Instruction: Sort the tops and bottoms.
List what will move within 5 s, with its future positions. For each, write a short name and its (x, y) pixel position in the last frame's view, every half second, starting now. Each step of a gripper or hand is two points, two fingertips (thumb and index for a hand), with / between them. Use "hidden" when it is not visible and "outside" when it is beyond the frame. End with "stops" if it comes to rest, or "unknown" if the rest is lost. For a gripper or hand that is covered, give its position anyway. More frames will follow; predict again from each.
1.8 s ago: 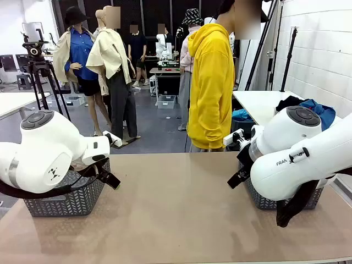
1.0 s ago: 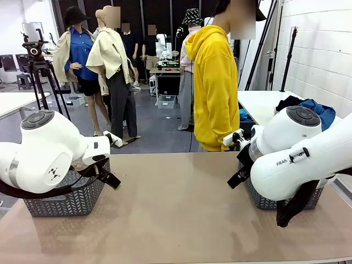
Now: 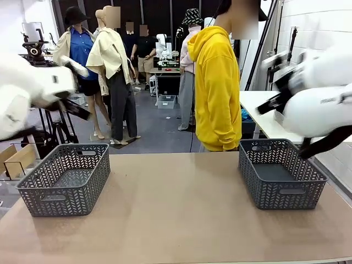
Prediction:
white plastic basket: (291, 119) (291, 119) (291, 119) (291, 119) (289, 118) (278, 100) (242, 108) (198, 126) (171, 144) (172, 151) (172, 147)
blue garment: hidden hidden (312, 116) (312, 116) (311, 113) (294, 95) (237, 102) (183, 117) (150, 131) (150, 143) (152, 153)
dark navy garment: hidden hidden (291, 106) (291, 106) (289, 104) (275, 86) (250, 95) (208, 111) (184, 126) (185, 139) (191, 157)
white shirt: hidden hidden (297, 122) (297, 122) (295, 121) (282, 104) (250, 111) (195, 129) (162, 146) (163, 159) (162, 160)
hand on the left: outside outside outside (305, 117)/(308, 125) (309, 115)/(311, 122) (287, 97)/(290, 103) (223, 101)/(222, 109) (173, 112)/(168, 122) (144, 122)/(135, 133) (148, 125)/(135, 139) (150, 123)/(138, 144)
hand on the right: outside outside outside (269, 98)/(273, 102) outside (269, 80)/(272, 84) (250, 85)/(260, 91) (219, 107)/(226, 116) (202, 124)/(207, 136) (204, 127)/(209, 144) (200, 122)/(207, 140)

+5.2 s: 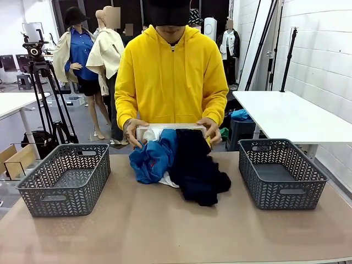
white plastic basket: (172, 145) (177, 161) (176, 152) (174, 126) (172, 106) (166, 107) (155, 119) (159, 119) (162, 120) (198, 114) (252, 108)
blue garment: (153, 157) (156, 174) (156, 176) (153, 173) (151, 175) stops
dark navy garment: (197, 169) (202, 180) stops
white shirt: (160, 156) (162, 165) (162, 164) (164, 157) stops
hand on the left: (148, 124)/(141, 147) (147, 142)/(137, 171) (145, 136)/(134, 157) (139, 112)/(134, 128) (133, 85)/(134, 103) (133, 98)/(131, 106) (130, 111)/(123, 117) (132, 111)/(127, 116) (134, 111)/(130, 116) (181, 105)/(181, 111) (255, 103)/(259, 110)
hand on the right: (197, 123)/(206, 137) (214, 154)/(217, 172) (213, 143)/(219, 165) (208, 103)/(218, 123) (207, 75)/(210, 83) (195, 86)/(198, 94) (181, 106)/(187, 114) (185, 108)/(191, 116) (189, 111)/(195, 117) (215, 103)/(222, 108) (255, 96)/(261, 100)

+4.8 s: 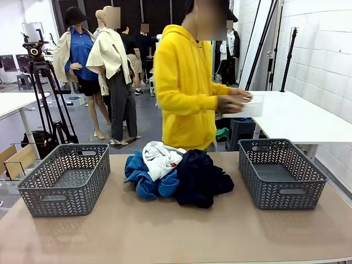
white plastic basket: (240, 106) (269, 111) (286, 115) stops
left gripper: outside outside outside outside outside outside (25, 125)/(21, 122) (93, 113)/(87, 108) (134, 139)/(129, 134) (131, 130)/(127, 127) (150, 137)/(145, 133)
hand on the left: (241, 100)/(244, 106) (277, 108)/(282, 115) (298, 114)/(306, 119) (219, 136)/(220, 143) (159, 153)/(156, 162) outside (148, 150)/(146, 160) outside outside outside outside
hand on the right: (246, 94)/(252, 98) (268, 99)/(274, 104) (280, 101)/(286, 104) (249, 128)/(255, 130) (223, 150)/(228, 153) (213, 153)/(217, 158) (212, 152)/(216, 158) (209, 153)/(212, 160) stops

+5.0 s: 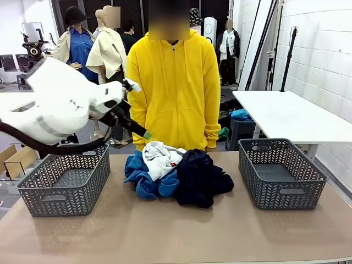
blue garment: (151, 175) (151, 175) (151, 175) (151, 175) (151, 175) (151, 175) (150, 177) (149, 179) (147, 180) (144, 181) (143, 182)
white shirt: (162, 160) (162, 160) (162, 160) (162, 160) (162, 159) (162, 158) (161, 144) (159, 128) (159, 104) (158, 80) (161, 72)
left gripper: (150, 137)/(145, 133) (157, 149)/(153, 144) (161, 157)/(158, 151) (161, 158)/(159, 155) (160, 157)/(159, 155) (160, 154)/(160, 152) (159, 129)/(159, 127) (158, 97)/(157, 96) outside outside outside

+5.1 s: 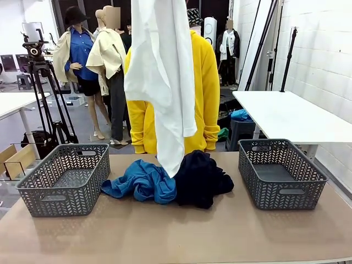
white shirt: (162, 73) (157, 69) (162, 70) (165, 73) (158, 72) (159, 72) (145, 66) (131, 61) (127, 59) (139, 64) (143, 72)
hand on the left: outside outside (124, 131)/(120, 139) (78, 122)/(68, 125) (82, 128)/(73, 133) (79, 128)/(69, 133) (83, 125)/(72, 130) (87, 122)/(76, 126) (90, 117)/(79, 121) (93, 113)/(82, 116) (93, 111)/(83, 113)

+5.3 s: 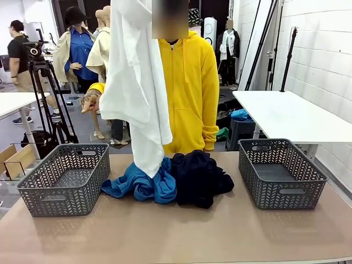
white shirt: (136, 80) (101, 91) (65, 92) (59, 101) (62, 128) (55, 125) (59, 146) (65, 173) (66, 179) stops
left gripper: outside outside outside (32, 36)/(31, 34) (40, 66)/(39, 64) (38, 58)/(37, 56) (47, 99)/(47, 97) (60, 153)/(60, 151) (68, 170)/(67, 167) (68, 178)/(67, 171) (58, 177)/(59, 167)

